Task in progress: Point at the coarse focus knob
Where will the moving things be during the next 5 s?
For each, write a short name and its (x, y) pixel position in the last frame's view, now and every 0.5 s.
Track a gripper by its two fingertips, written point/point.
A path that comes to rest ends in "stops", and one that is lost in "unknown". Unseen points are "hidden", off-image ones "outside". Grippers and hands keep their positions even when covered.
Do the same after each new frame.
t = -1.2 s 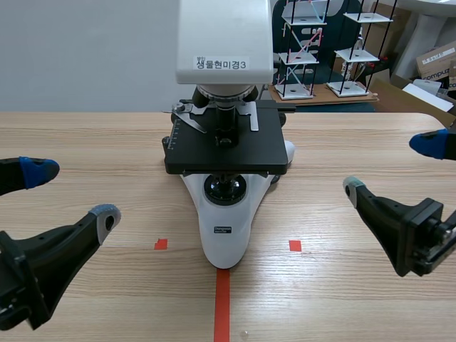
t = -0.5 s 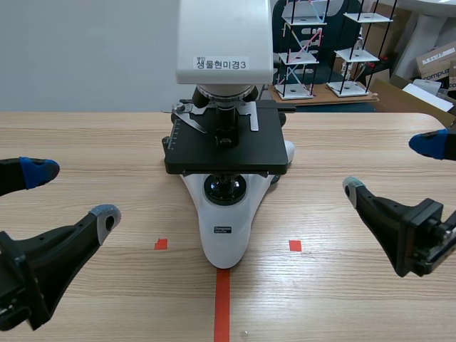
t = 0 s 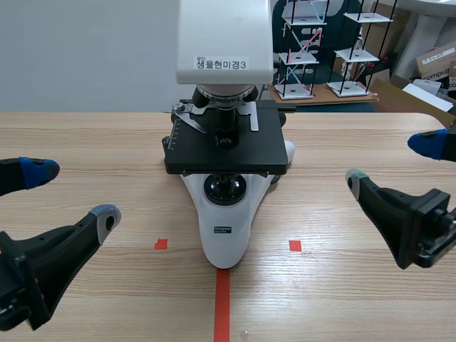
left gripper: (57, 168)/(115, 210) (57, 168)/(115, 210) (57, 167)/(115, 208) (58, 156)/(116, 197) stops
right gripper: (410, 143)/(350, 173) (447, 90)/(420, 100) outside (381, 0)/(378, 0) (351, 9)/(348, 16) (313, 19)/(310, 26) (319, 36)/(317, 43) stops

